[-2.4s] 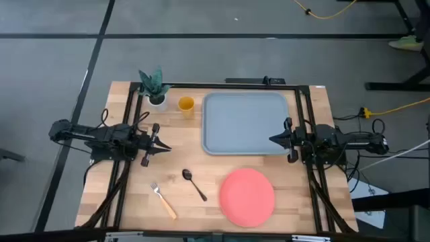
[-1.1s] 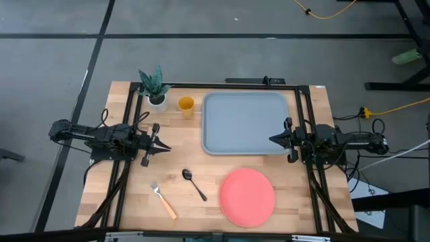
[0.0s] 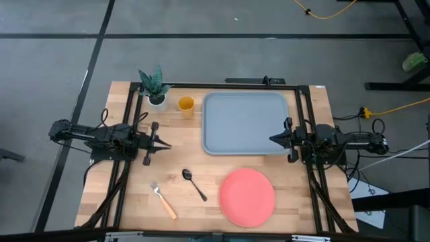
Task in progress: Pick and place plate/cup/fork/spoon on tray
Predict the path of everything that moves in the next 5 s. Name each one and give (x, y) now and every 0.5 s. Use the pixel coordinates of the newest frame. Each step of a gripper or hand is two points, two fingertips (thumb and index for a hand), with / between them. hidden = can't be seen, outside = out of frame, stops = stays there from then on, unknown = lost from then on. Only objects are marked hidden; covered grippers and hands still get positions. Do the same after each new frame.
robot's left gripper: (172, 146)/(172, 147) (172, 133)/(173, 134) (172, 143)/(172, 145) (172, 141)/(172, 142) (172, 140)/(172, 142) (172, 140)/(172, 142) (172, 140)/(172, 142) (172, 140)/(172, 142) (172, 136)/(172, 137) stops
robot's right gripper: (270, 139)/(270, 138) (273, 135)/(273, 134) (273, 134)/(273, 134) (297, 123)/(297, 122) (242, 91)/(242, 91) (203, 95)/(203, 94) (192, 103)/(192, 103) (188, 109)/(187, 104) (179, 110)/(177, 104) (187, 110)/(185, 104) (189, 117)/(187, 112)

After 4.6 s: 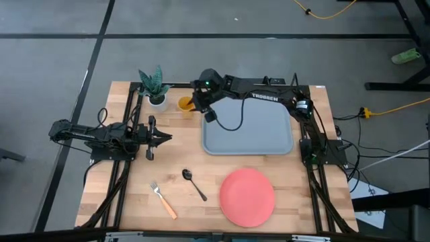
yellow cup: (186, 107) (186, 107) (187, 106) (191, 103) (194, 99) hidden (279, 89) (276, 98) stops
human hand: outside (216, 235)/(206, 241) (220, 231)/(197, 237) (224, 229)/(201, 233) outside outside outside outside outside outside outside
robot's right gripper: (190, 111)/(188, 106) (188, 115)/(185, 110) (190, 112)/(188, 107) (193, 108)/(192, 106) (207, 103)/(207, 102) (267, 91)/(267, 91) (276, 89)/(276, 89) (272, 99)/(272, 99) (270, 101)/(272, 100) stops

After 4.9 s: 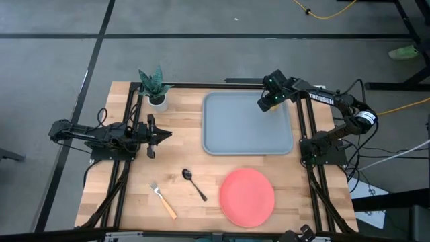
robot's right gripper: (267, 100)/(269, 98) (269, 95)/(271, 94) (258, 109)/(258, 108) (265, 160)/(263, 158) (266, 174)/(266, 172) (269, 172)/(270, 171) (265, 166)/(266, 165) (261, 166)/(262, 165) (259, 171)/(261, 170) stops

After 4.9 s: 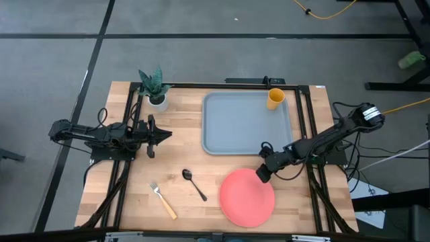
pink plate: (247, 198) (247, 199) (245, 200) (233, 191) (239, 158) (249, 132) (249, 124) stops
robot's right gripper: (258, 173)/(259, 172) (259, 177)/(260, 175) (258, 178)/(259, 176) (251, 173)/(251, 172) (257, 144)/(257, 144) (273, 127)/(273, 127) (272, 123)/(272, 123) (274, 124)/(274, 124) (274, 125)/(276, 125) (270, 122)/(271, 122) (259, 143)/(258, 142)

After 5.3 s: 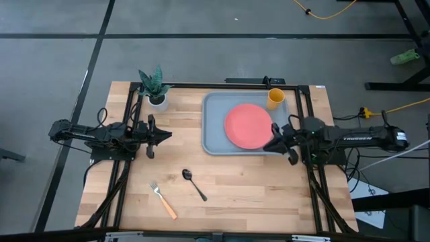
fork with wooden handle: (164, 201) (164, 201) (164, 201) (164, 201) (164, 201) (164, 201) (164, 201) (166, 200) (173, 197) (175, 197) (182, 194)
robot's left gripper: (172, 134)/(172, 135) (169, 133)/(168, 134) (165, 135)/(165, 136) (177, 172)/(177, 172) (146, 190)/(146, 190) (143, 196)/(143, 196) (150, 200)/(150, 200) (163, 193)/(163, 193) (174, 188)/(174, 188) (166, 200)/(166, 200) (183, 201)/(183, 201)

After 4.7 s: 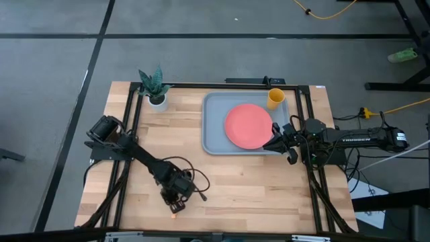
fork with wooden handle: (175, 197) (186, 192) (188, 191) (190, 190) (191, 190) (203, 180) (214, 171) stops
black spoon: (193, 184) (193, 184) (194, 184) (194, 184) (194, 184) (206, 174) (217, 165) stops
robot's left gripper: (170, 205)/(170, 205) (186, 199)/(186, 199) (175, 198)/(175, 198) (181, 193)/(181, 193) (191, 187)/(191, 187) (204, 176)/(204, 176) (212, 180)/(212, 180) (191, 187)/(191, 187) (171, 173)/(171, 173) (170, 163)/(170, 163) (171, 151)/(171, 151)
robot's right gripper: (264, 148)/(263, 147) (264, 148)/(263, 147) (264, 149)/(263, 148) (264, 149)/(263, 147) (264, 150)/(263, 148) (264, 150)/(263, 148) (264, 150)/(263, 149) (263, 150)/(263, 149) (264, 138)/(263, 137) (268, 135)/(267, 133) (240, 126)/(240, 124)

